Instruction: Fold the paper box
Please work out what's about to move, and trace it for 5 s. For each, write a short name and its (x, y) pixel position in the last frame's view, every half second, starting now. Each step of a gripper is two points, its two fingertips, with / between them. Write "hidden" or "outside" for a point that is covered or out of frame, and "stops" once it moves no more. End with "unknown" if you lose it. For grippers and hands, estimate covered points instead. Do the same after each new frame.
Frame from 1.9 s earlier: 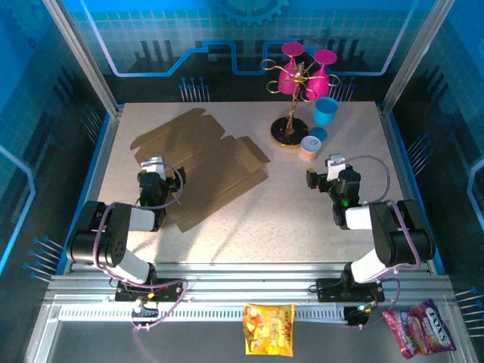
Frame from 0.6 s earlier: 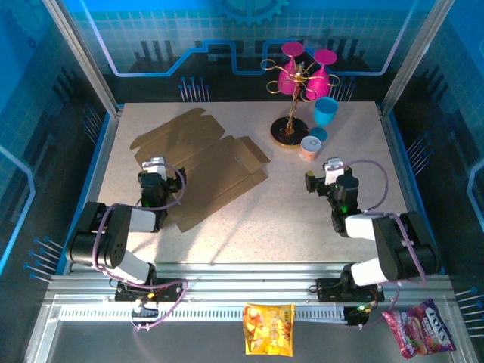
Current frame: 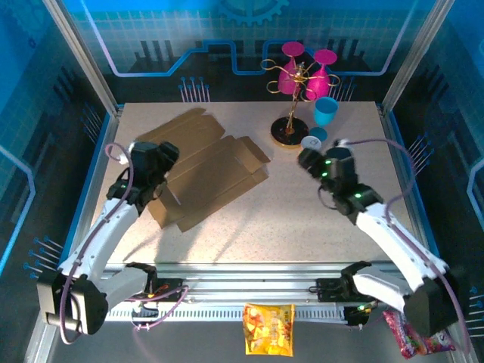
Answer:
brown cardboard box: (198, 168) (198, 168) (198, 168) (198, 168) (197, 166) (198, 165) (200, 164) (202, 161) (205, 159) (208, 156) (210, 150)
robot's left gripper: (159, 168)/(171, 149) (180, 213)/(188, 197) (179, 217)/(188, 200) (179, 217)/(188, 201) (180, 215)/(189, 199) (180, 214)/(189, 198) (180, 214)/(188, 194) (174, 217)/(177, 195) (170, 205)/(171, 196) (171, 191)/(171, 191) (173, 179)/(173, 178)
robot's right gripper: (305, 153)/(319, 163) (263, 162)/(270, 171) (261, 156)/(264, 163) (260, 160)/(264, 167) (259, 156)/(261, 161) (258, 154)/(259, 155) (264, 151)/(264, 151) (268, 152)/(268, 152) (270, 152)/(270, 153) (270, 143)/(271, 157) (247, 155)/(254, 173)

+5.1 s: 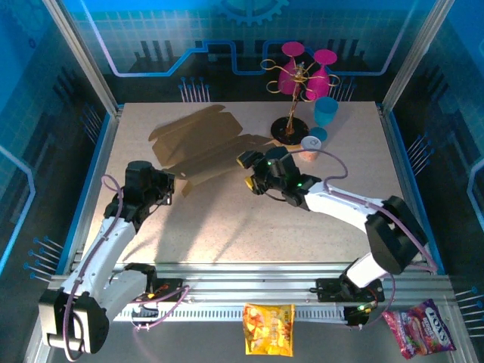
brown cardboard box: (210, 149) (210, 149) (208, 148) (218, 137) (227, 108) (221, 146) (222, 164) (225, 167) (225, 169) (225, 170) (225, 173)
robot's left gripper: (174, 178)/(174, 178) (175, 178)/(175, 177) (174, 176)/(174, 176) (157, 160)/(161, 141) (121, 154)/(130, 133) (104, 138)/(113, 118) (152, 133)/(158, 121) (167, 140)/(172, 126) (174, 146)/(178, 133) (181, 145)/(184, 135) (183, 140)/(183, 140)
robot's right gripper: (240, 160)/(247, 177) (229, 157)/(232, 165) (229, 157)/(230, 161) (227, 143)/(227, 143) (224, 90)/(224, 91) (210, 93)/(210, 94) (216, 123)/(217, 124) (219, 126)/(219, 126) (221, 129)/(221, 130) (221, 129)/(222, 130) (223, 130)/(223, 133)

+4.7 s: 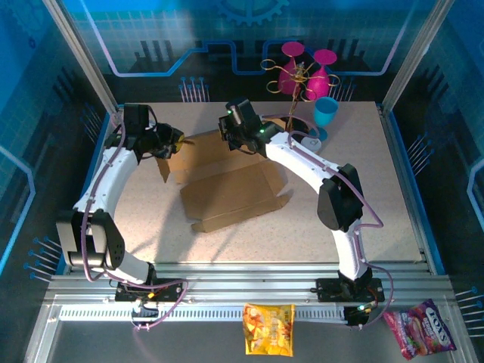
robot's left gripper: (182, 142)/(183, 138) (183, 144)/(184, 143) (182, 145)/(182, 144) (182, 144)/(182, 144) (182, 144)/(182, 144) (182, 144)/(182, 144) (182, 145)/(182, 144) (181, 144)/(181, 144) (156, 149)/(160, 133) (159, 184)/(159, 181) (176, 175)/(174, 167)
robot's right gripper: (221, 130)/(221, 130) (229, 133)/(231, 144) (228, 126)/(228, 133) (226, 126)/(226, 134) (225, 130)/(226, 136) (225, 131)/(225, 133) (221, 127)/(222, 135) (218, 132)/(219, 135) (224, 132)/(224, 133) (229, 120)/(229, 121) (232, 120)/(232, 120)

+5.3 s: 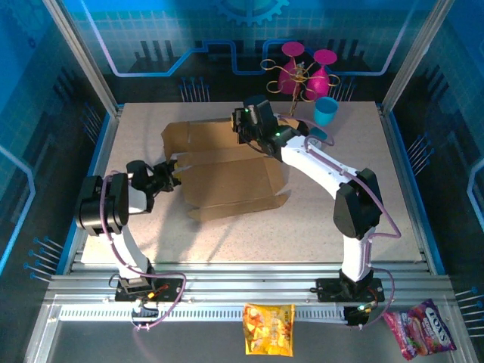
brown cardboard box: (229, 165) (231, 165) (235, 164) (236, 171) (239, 175) (245, 185) (247, 190) (247, 180) (239, 169) (243, 171) (244, 172)
robot's left gripper: (184, 171)/(181, 163) (190, 168)/(188, 158) (197, 170)/(199, 161) (195, 181)/(202, 171) (174, 170)/(186, 158) (152, 162)/(161, 152) (166, 162)/(178, 154) (179, 159)/(180, 158) (173, 149)/(173, 148) (183, 152)/(184, 151) (182, 164)/(192, 157)
robot's right gripper: (234, 119)/(234, 119) (234, 118)/(234, 119) (235, 119)/(235, 120) (236, 125)/(236, 125) (236, 129)/(236, 130) (237, 137)/(237, 138) (236, 140)/(236, 141) (234, 133)/(234, 134) (226, 123)/(226, 123) (228, 125)/(228, 125) (229, 133)/(229, 133)

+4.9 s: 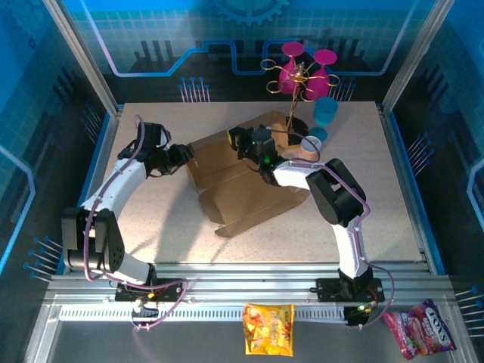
robot's left gripper: (183, 163)/(191, 157) (170, 156)/(182, 145) (157, 160)/(166, 150) (168, 178)/(173, 172) (181, 180)/(188, 175) (189, 184)/(197, 179) (192, 184)/(202, 180) (195, 181)/(207, 179) (195, 177)/(208, 176) (195, 176)/(205, 174) (195, 170)/(204, 169)

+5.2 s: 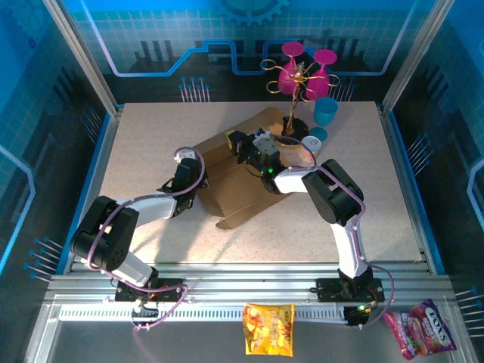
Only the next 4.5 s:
robot's left gripper: (195, 170)/(201, 169) (196, 167)/(197, 167) (192, 166)/(192, 166) (185, 166)/(186, 166) (185, 154)/(186, 154) (190, 148)/(191, 148) (193, 149)/(194, 149) (192, 146)/(193, 146) stops
robot's right gripper: (226, 135)/(226, 135) (228, 133)/(228, 134) (224, 131)/(224, 137) (236, 123)/(237, 136) (288, 100)/(292, 111) (278, 106)/(285, 117) (273, 111)/(278, 119) (276, 111)/(277, 113) (297, 128)/(303, 138) (288, 138)/(295, 149)

